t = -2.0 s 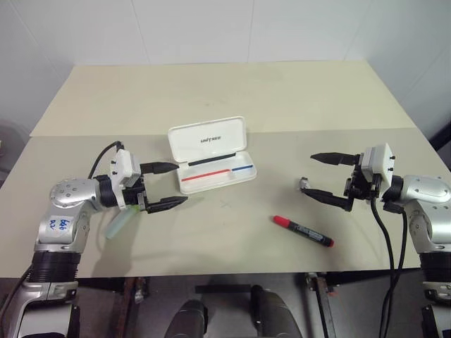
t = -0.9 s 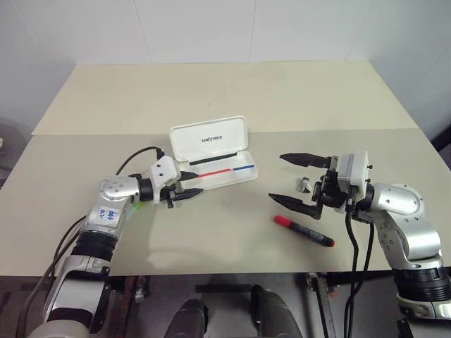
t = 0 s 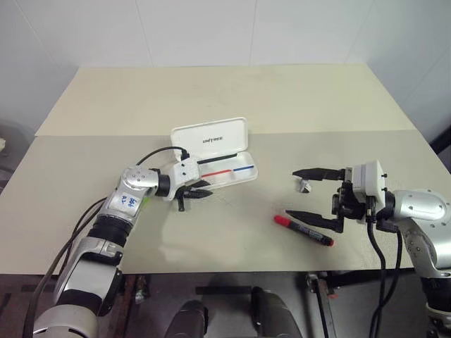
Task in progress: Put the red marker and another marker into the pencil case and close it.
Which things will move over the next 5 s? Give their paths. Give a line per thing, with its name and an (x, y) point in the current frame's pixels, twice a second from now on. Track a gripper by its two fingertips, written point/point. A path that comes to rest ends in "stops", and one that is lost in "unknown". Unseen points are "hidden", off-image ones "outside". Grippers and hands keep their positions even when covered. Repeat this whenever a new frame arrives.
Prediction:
white pencil case: (214, 156) (228, 170) (230, 184) (230, 184) (229, 184) (228, 183) (226, 183) (225, 182) (222, 183) stops
red and black marker: (304, 231) (307, 233) (304, 231) (304, 231) (303, 230) (301, 228) (300, 225) (289, 217) (266, 201) (242, 184) (223, 187)
green highlighter: (131, 215) hidden hidden hidden hidden hidden (121, 218) (119, 219) (116, 221) (113, 224) (110, 224)
left gripper: (211, 184)/(214, 193) (218, 199)/(220, 206) (216, 214)/(218, 221) (222, 209)/(224, 228) (224, 201)/(228, 233) (203, 196)/(206, 230) (182, 190)/(185, 226) (174, 187)/(177, 224) stops
right gripper: (292, 173)/(285, 211) (292, 172)/(285, 210) (290, 172)/(283, 209) (288, 172)/(281, 209) (287, 175)/(280, 210) (290, 191)/(283, 220) (293, 208)/(286, 230) (283, 211)/(279, 226) (260, 195)/(258, 208) (237, 178)/(236, 190) (220, 181)/(219, 192)

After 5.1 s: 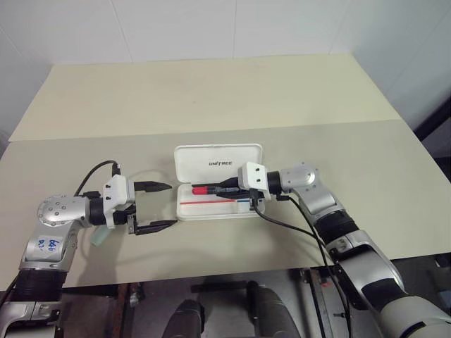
green highlighter: (110, 224) (109, 225) (111, 222) (114, 221) (117, 220) (132, 214) (154, 205) (182, 202) (200, 209) (208, 208) (210, 208)
left gripper: (173, 187)/(178, 221) (173, 186)/(179, 220) (161, 187)/(170, 220) (122, 201)/(142, 223) (117, 209)/(135, 223) (133, 206)/(146, 217) (157, 197)/(166, 210) (187, 194)/(192, 208) (206, 202)/(207, 216) (213, 198)/(214, 216) (214, 188)/(217, 220)
right gripper: (217, 184)/(216, 195) (211, 173)/(212, 200) (225, 180)/(225, 220) (260, 178)/(258, 217) (268, 184)/(267, 225) (268, 186)/(268, 227) (269, 184)/(267, 224) (272, 184)/(267, 223) (278, 184)/(268, 222) (280, 180)/(269, 217) (280, 174)/(267, 209)

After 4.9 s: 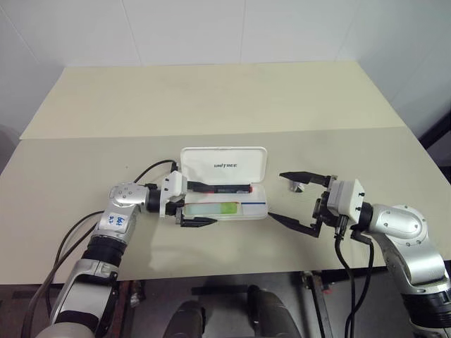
white pencil case: (224, 184) (222, 184) (222, 184) (217, 184) stops
small gray and white eraser: (297, 185) (295, 184) (295, 184) (291, 182) (287, 181) (280, 173) (260, 190) (251, 199) (250, 206) (249, 209) (249, 209)
left gripper: (215, 189)/(218, 220) (210, 184)/(212, 219) (180, 177)/(184, 213) (165, 179)/(169, 215) (167, 179)/(171, 214) (176, 180)/(180, 216) (187, 184)/(188, 220) (189, 185)/(191, 221) (190, 185)/(191, 221) (186, 189)/(187, 216) (181, 194)/(182, 207)
right gripper: (279, 175)/(268, 213) (286, 171)/(264, 194) (294, 165)/(267, 176) (300, 175)/(276, 180) (293, 180)/(283, 183) (284, 170)/(276, 178) (262, 186)/(258, 196) (252, 194)/(250, 204) (247, 196)/(246, 213) (255, 189)/(253, 217) (275, 182)/(269, 213)

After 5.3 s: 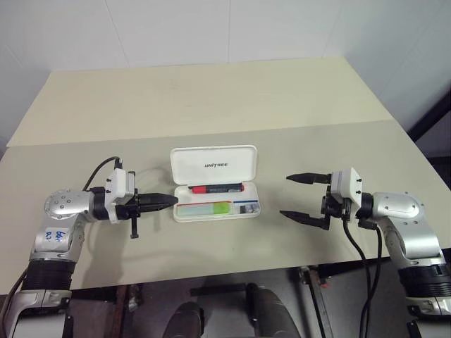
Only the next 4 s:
white pencil case: (215, 184) (216, 184) (216, 184) (217, 192) (218, 200) stops
left gripper: (178, 198)/(178, 201) (172, 176)/(174, 179) (166, 149)/(168, 152) (188, 158)/(190, 161) (206, 183)/(207, 186) (219, 198)/(219, 201) (218, 199)/(218, 202) (174, 193)/(177, 205) (165, 191)/(176, 223)
right gripper: (286, 177)/(279, 211) (285, 176)/(278, 209) (285, 173)/(277, 206) (283, 175)/(275, 208) (283, 179)/(273, 212) (282, 181)/(269, 213) (278, 182)/(264, 214) (277, 177)/(270, 211) (276, 170)/(271, 204)

